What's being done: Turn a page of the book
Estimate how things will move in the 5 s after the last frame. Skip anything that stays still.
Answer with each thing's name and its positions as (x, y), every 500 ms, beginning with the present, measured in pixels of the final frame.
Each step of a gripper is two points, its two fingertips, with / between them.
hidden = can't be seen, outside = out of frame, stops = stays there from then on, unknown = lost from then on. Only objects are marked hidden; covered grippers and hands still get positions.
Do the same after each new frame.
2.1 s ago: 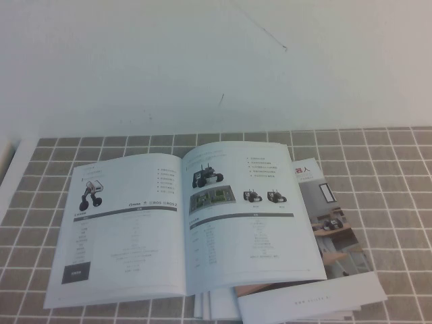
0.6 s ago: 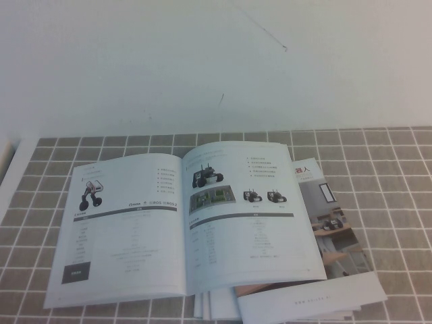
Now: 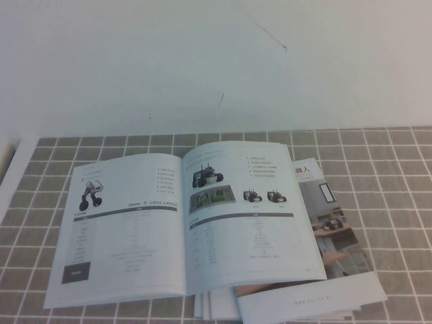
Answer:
robot's left gripper: outside outside outside (43, 211)/(43, 211) (108, 211)/(108, 211) (122, 245)/(123, 245) (124, 246)/(124, 246) (125, 249)/(125, 249) stops
robot's right gripper: outside outside outside outside (430, 230)/(430, 230) (328, 212)/(328, 212) (291, 221)/(306, 215) (287, 226)/(303, 221) (262, 213)/(276, 213) (288, 210)/(304, 207) (274, 218)/(288, 218)

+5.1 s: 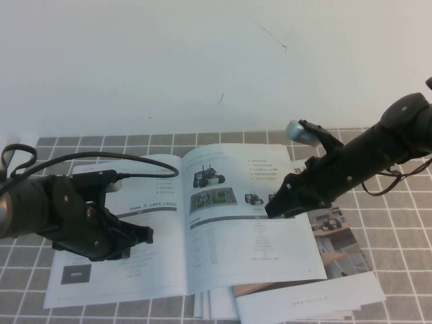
printed book page: (248, 215) (248, 215) (248, 214) (248, 214) (248, 213) (248, 213) (248, 213) (248, 214) (248, 213) (247, 211) (245, 205)
robot's left gripper: (127, 250)/(127, 250) (127, 251)/(127, 251) (127, 251)/(127, 251) (127, 250)/(128, 250) (131, 220)/(131, 220) (145, 222)/(145, 222) (146, 224)/(146, 224) stops
robot's right gripper: (269, 212)/(282, 212) (290, 211)/(305, 208) (290, 220)/(305, 217) (273, 213)/(286, 212) (291, 202)/(305, 200) (291, 196)/(305, 194) (286, 204)/(300, 204) (276, 213)/(288, 215) (286, 208)/(298, 209) (290, 213)/(302, 213) (270, 198)/(280, 201)

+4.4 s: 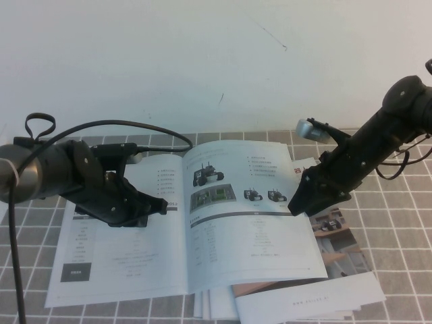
printed book page: (248, 213) (245, 207) (242, 201) (237, 195) (220, 189) (208, 187) (198, 186) (186, 187) (174, 189) (161, 191) (124, 207)
robot's left gripper: (147, 224)/(147, 224) (148, 224)/(148, 224) (148, 225)/(148, 225) (148, 225)/(148, 225) (148, 218)/(148, 218) (173, 178)/(173, 178) (254, 187)/(254, 187) (264, 211)/(264, 211) (213, 195)/(213, 195) (164, 201)/(164, 201) (146, 236)/(146, 237)
robot's right gripper: (291, 214)/(304, 214) (271, 201)/(281, 204) (267, 164)/(278, 168) (233, 161)/(245, 164) (214, 150)/(226, 152) (202, 147)/(213, 152) (201, 147)/(213, 152) (201, 145)/(212, 150) (200, 118)/(211, 120) (250, 180)/(255, 178) (259, 220)/(259, 220)

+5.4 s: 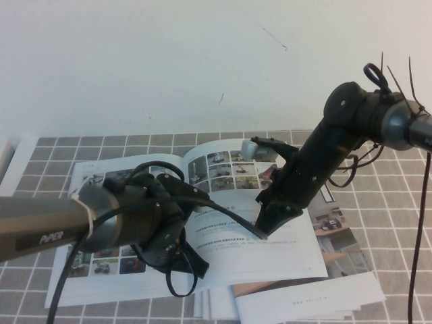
robot's left gripper: (165, 259)/(165, 259) (158, 194)/(158, 194) (121, 156)/(121, 156) (108, 202)/(109, 202) (98, 253)/(98, 253) (99, 255)/(99, 255) (83, 273)/(83, 273) outside outside stops
robot's right gripper: (258, 233)/(258, 233) (263, 184)/(263, 184) (401, 62)/(401, 62) outside outside outside outside stops

